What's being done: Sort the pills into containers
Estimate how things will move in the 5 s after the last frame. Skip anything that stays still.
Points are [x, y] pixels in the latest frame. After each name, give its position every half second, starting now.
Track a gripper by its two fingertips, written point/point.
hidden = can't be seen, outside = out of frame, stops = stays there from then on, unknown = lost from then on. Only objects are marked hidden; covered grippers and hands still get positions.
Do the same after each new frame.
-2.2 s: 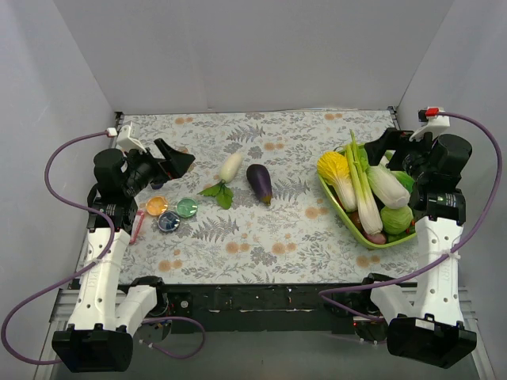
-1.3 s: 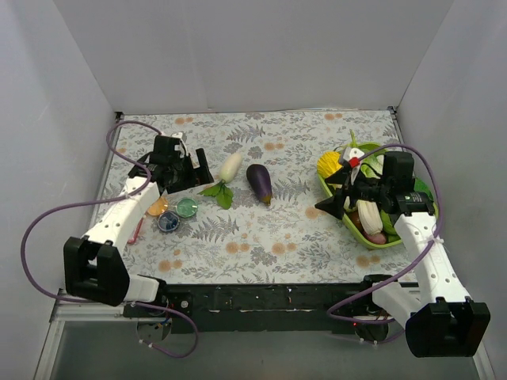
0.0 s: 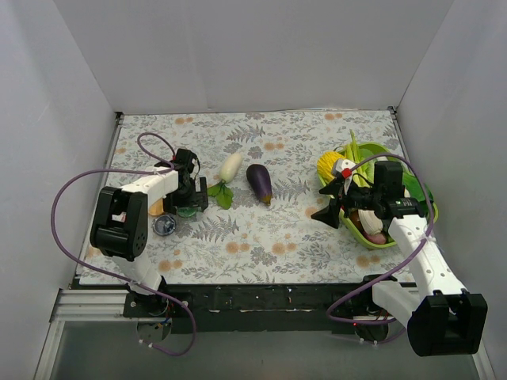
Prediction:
green round pill container with clear lid: [187, 208] [188, 208] [203, 205] [233, 204] [256, 207] [270, 207] [269, 204] [268, 203] [268, 202] stops
robot's left gripper: [175, 213]/[201, 210] [176, 212]/[200, 209] [185, 207]/[206, 204] [243, 206]/[255, 204] [269, 213]/[275, 209] [271, 216]/[276, 210] [272, 211]/[276, 202] [271, 210]/[275, 201] stops
robot's right gripper: [311, 214]/[319, 191] [311, 215]/[319, 191] [311, 215]/[319, 192] [303, 219]/[304, 197] [287, 223]/[285, 195] [277, 228]/[274, 199] [269, 220]/[268, 193] [264, 214]/[264, 188] [265, 214]/[265, 191] [264, 213]/[264, 194] [265, 211]/[264, 190]

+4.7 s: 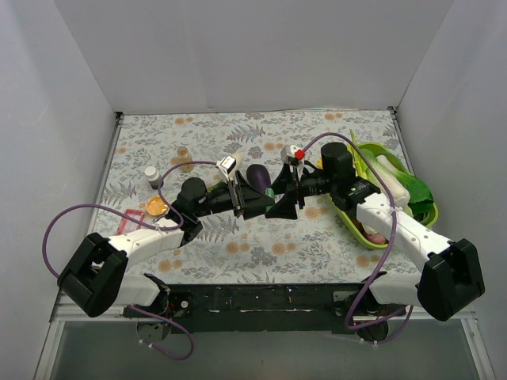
green round pill container with clear lid: [269, 202] [274, 199] [274, 206] [269, 217] [267, 218] [265, 220] [264, 222] [266, 221] stops
robot's left gripper: [272, 208]/[275, 200] [265, 209]/[268, 199] [259, 220]/[259, 217] [261, 226]/[263, 226] [266, 220]/[269, 219] [266, 221]/[267, 219] [266, 224]/[264, 222] stops
robot's right gripper: [264, 214]/[264, 194] [268, 203]/[265, 179] [273, 231]/[267, 204] [266, 228]/[262, 202] [264, 229]/[260, 203] [262, 230]/[259, 203] [261, 233]/[258, 205] [262, 232]/[260, 203] stops

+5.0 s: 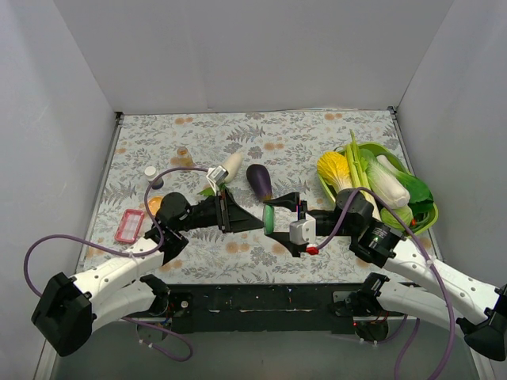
robot's left gripper: [264, 224]/[264, 223] [263, 221]/[262, 219] [264, 219]/[266, 213] [266, 218]/[267, 214] [265, 219]/[265, 215] [263, 222]/[265, 218] [261, 221]/[265, 218] stops
robot's right gripper: [264, 232]/[263, 204] [264, 234]/[263, 205] [264, 233]/[263, 205] [263, 233]/[262, 205] [263, 234]/[262, 205] [264, 238]/[263, 210] stops

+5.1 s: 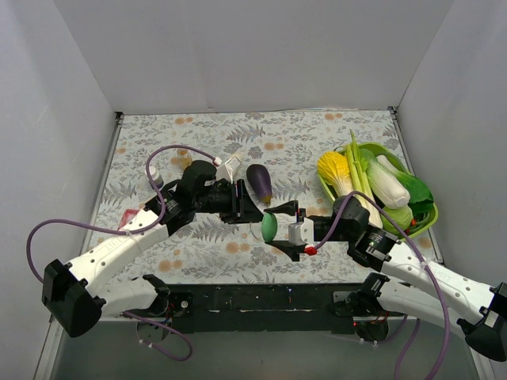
green round pill container with clear lid: [265, 227] [264, 230] [259, 226] [252, 222] [256, 234] [258, 232] [257, 233] [245, 233] [230, 229] stops
robot's left gripper: [259, 220]/[265, 218] [261, 222]/[262, 222] [250, 218]/[251, 218] [238, 212]/[240, 212] [245, 220]/[246, 221] [247, 217]/[249, 218] [247, 218]/[248, 219] [231, 223]/[233, 224] [215, 217]/[217, 218] [210, 213]/[219, 216] [209, 209]/[226, 213]
robot's right gripper: [264, 239]/[263, 211] [264, 241]/[263, 213] [268, 247]/[266, 215] [272, 252]/[272, 225] [264, 241]/[265, 237] [265, 243]/[265, 243] [265, 244]/[266, 242] [259, 240]/[259, 233] [278, 233]/[278, 223] [283, 234]/[282, 223] [284, 237]/[284, 220]

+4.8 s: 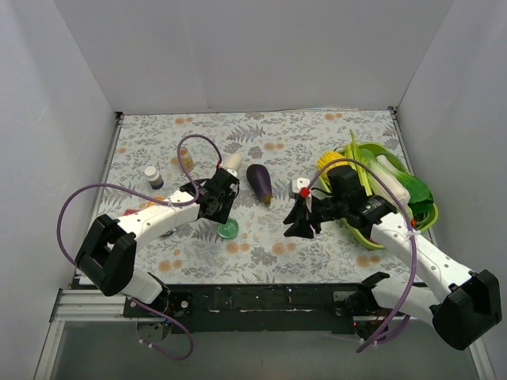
white-capped pill bottle: [154, 177] [154, 177] [154, 177] [154, 177] [154, 177] [154, 177] [153, 178] [164, 165] [227, 188] [264, 201] [266, 209]
robot's left gripper: [208, 213]/[220, 217] [198, 192]/[227, 193] [157, 176]/[184, 166] [139, 175]/[165, 162] [138, 180]/[162, 166] [140, 175]/[157, 167] [143, 175]/[153, 170] [147, 166]/[156, 161] [227, 185]/[233, 183] [253, 191]/[258, 190] [250, 194]/[259, 191]
robot's right gripper: [283, 234]/[283, 222] [288, 227]/[293, 200] [289, 219]/[295, 195] [288, 227]/[293, 203] [290, 235]/[293, 210] [289, 236]/[292, 211] [289, 238]/[291, 213] [292, 233]/[291, 207] [274, 208]/[271, 179] [264, 217]/[265, 193] [264, 216]/[264, 201]

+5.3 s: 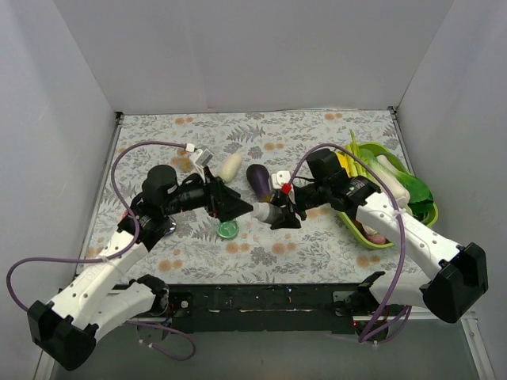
white-capped pill bottle: [267, 213] [270, 223] [271, 225] [271, 226] [271, 225] [273, 221] [275, 222] [277, 227] [277, 228] [277, 226] [277, 222]
robot's left gripper: [241, 196]/[253, 207] [251, 214]/[257, 242] [263, 211]/[272, 234] [262, 217]/[267, 229] [260, 218]/[267, 226] [262, 220]/[271, 214] [247, 221]/[268, 219] [255, 210]/[263, 243] [269, 220]/[271, 237] [267, 223]/[271, 232] [260, 228]/[278, 217]
robot's right gripper: [269, 226]/[267, 210] [274, 237]/[269, 220] [275, 239]/[270, 222] [275, 238]/[270, 222] [274, 238]/[270, 222] [276, 232]/[274, 216] [279, 233]/[276, 217] [280, 241]/[275, 225] [280, 241]/[275, 225] [280, 241]/[276, 225] [279, 235]/[276, 219]

